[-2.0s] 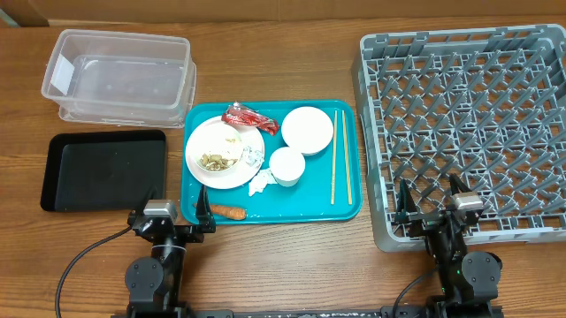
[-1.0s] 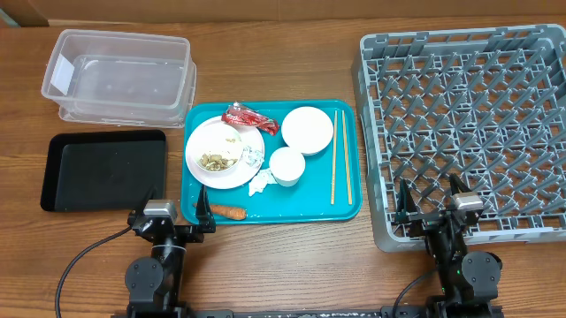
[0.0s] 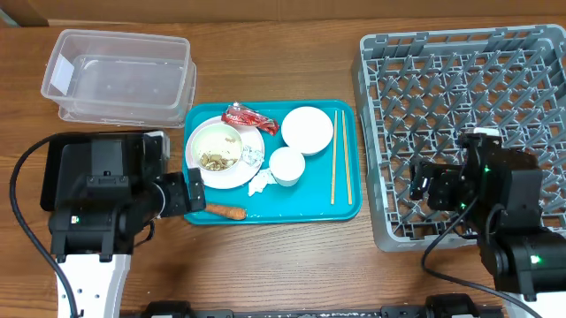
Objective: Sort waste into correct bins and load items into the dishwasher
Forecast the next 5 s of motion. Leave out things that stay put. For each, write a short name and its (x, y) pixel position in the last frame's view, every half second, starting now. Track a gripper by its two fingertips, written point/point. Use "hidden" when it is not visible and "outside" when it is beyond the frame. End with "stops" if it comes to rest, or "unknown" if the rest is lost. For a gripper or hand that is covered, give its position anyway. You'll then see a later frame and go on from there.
red snack wrapper: (250, 117) (250, 117) (250, 117) (250, 117) (250, 117) (250, 117) (250, 117) (252, 117) (254, 119) (255, 120) (264, 122)
robot's left gripper: (153, 195)/(202, 186) (205, 127)/(244, 112) (218, 103)/(255, 81) (239, 118)/(273, 100) (251, 137)/(282, 114) (252, 133)/(278, 111) (249, 131)/(270, 114) (250, 129)/(262, 119) (254, 125)/(256, 123) (255, 127)/(266, 118) (269, 133)/(279, 124)

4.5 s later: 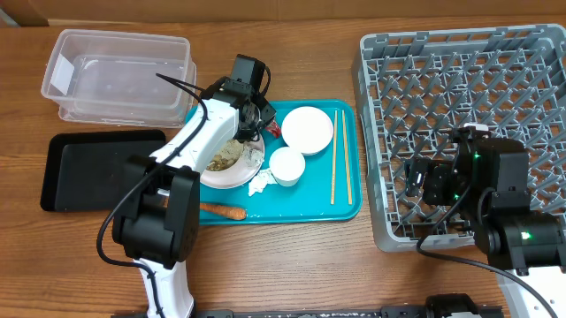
red snack wrapper: (255, 120) (264, 122) (249, 81) (233, 40) (136, 44) hidden hidden hidden (155, 84) stops
white bowl: (218, 148) (218, 148) (218, 148) (218, 148) (218, 148) (218, 148) (218, 148) (218, 148) (215, 147) (210, 145) (188, 144)
rice and food scraps: (217, 159) (217, 159) (217, 159) (217, 159) (217, 159) (217, 159) (217, 159) (217, 159) (214, 158) (209, 157) (187, 155)
robot's left gripper: (255, 127)/(266, 118) (269, 133)/(279, 124) (271, 131)/(271, 131) (232, 80)/(232, 80) (151, 78)/(152, 78) (179, 118)/(207, 102) (243, 166)/(274, 156) (228, 132)/(246, 128) (238, 139)/(244, 137) (242, 143)/(242, 143) (211, 133)/(211, 133)

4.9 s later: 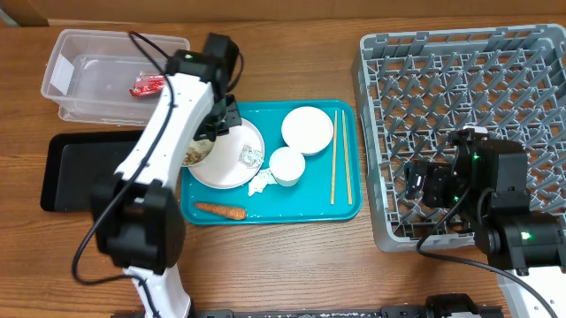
white bowl: (191, 142) (169, 153) (148, 164) (136, 161) (133, 152) (159, 141) (214, 125) (218, 145) stops
rice and food scraps: (191, 153) (164, 168) (137, 183) (130, 186) stops
robot's left gripper: (217, 134)/(217, 134) (166, 126)/(166, 126) (139, 153)/(139, 153) (114, 147)/(114, 147) (109, 141)/(108, 141) (140, 129)/(140, 129) (238, 127)/(239, 127) (244, 146)/(244, 146) (244, 148)/(251, 149) (270, 151)/(281, 152) (271, 167)/(272, 168)

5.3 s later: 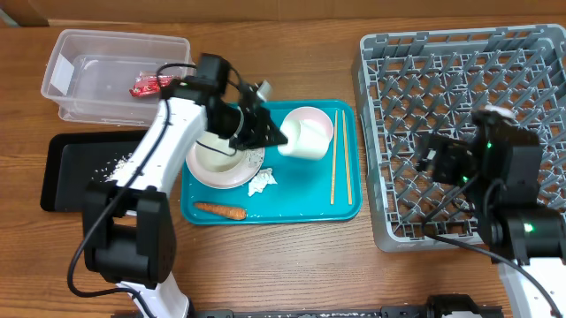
white cup: (303, 140) (327, 129) (342, 136) (344, 132) (345, 130) (407, 143) (491, 166) (543, 181) (534, 180) stops
robot's left gripper: (288, 141)/(288, 141) (314, 129)/(314, 129) (328, 135)/(328, 135) (330, 132)/(330, 132) (331, 134)/(333, 131) (258, 145)/(276, 138) (202, 132)/(227, 128) (201, 133)/(226, 128) (201, 134)/(226, 129) (199, 134)/(228, 129) (181, 141)/(215, 134)
robot's right gripper: (418, 139)/(467, 147) (346, 149)/(351, 125) (347, 150)/(349, 128) (347, 145)/(350, 128) (347, 142)/(351, 128) (378, 131)/(400, 132) (525, 143)/(556, 162) (547, 168)/outside (535, 170)/(560, 191) (515, 152)/(543, 180) (354, 104)/(387, 102)

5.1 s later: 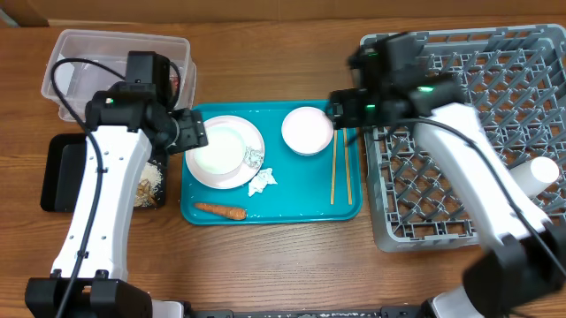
white bowl: (218, 149) (218, 149) (218, 149) (218, 149) (218, 149) (218, 149) (218, 149) (218, 149) (220, 149) (223, 148) (230, 147)
pale pink bowl: (307, 130) (307, 130) (325, 82) hidden hidden hidden (541, 98) (528, 101) stops
robot's left gripper: (160, 148)/(198, 137) (150, 150)/(189, 136) (150, 150)/(189, 136) (150, 150)/(189, 136) (150, 150)/(190, 136) (150, 150)/(190, 135) (151, 150)/(191, 135) (149, 151)/(192, 135) (110, 181)/(152, 154) (105, 186)/(143, 154) (106, 186)/(144, 154)
robot's right gripper: (323, 115)/(356, 110) (324, 139)/(335, 138) (361, 81)/(362, 81) outside outside outside (539, 104)/(557, 109) (449, 76)/(488, 84) (260, 114)/(293, 104) (227, 155)/(245, 147) (229, 150)/(251, 141)

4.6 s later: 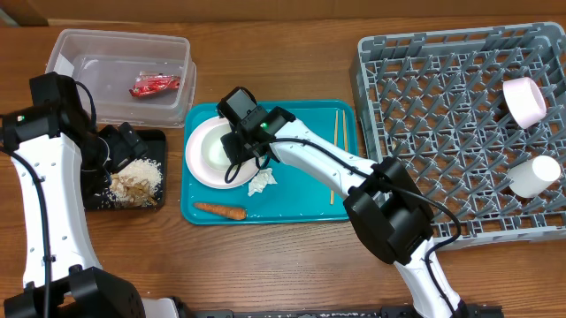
white bowl: (225, 148) (231, 147) (231, 147) (229, 148) (228, 150) (286, 58) (364, 76) (442, 94) (497, 108) (470, 107) hidden
robot's left gripper: (105, 186)/(144, 154) (106, 186)/(144, 154) (105, 185)/(144, 153) (105, 185)/(144, 153) (105, 185)/(144, 153) (105, 185)/(144, 153) (105, 182)/(143, 150) (106, 180)/(143, 149) (107, 180)/(144, 148) (107, 180)/(144, 148) (139, 163)/(181, 139)
robot's right gripper: (232, 153)/(245, 147) (229, 146)/(251, 136) (246, 131)/(267, 123) (248, 139)/(261, 133) (254, 142)/(254, 142) (322, 55)/(322, 55) (552, 63)/(552, 63) (530, 114)/(530, 114) (504, 110)/(505, 110) (454, 111)/(477, 112) (392, 110)/(443, 115)

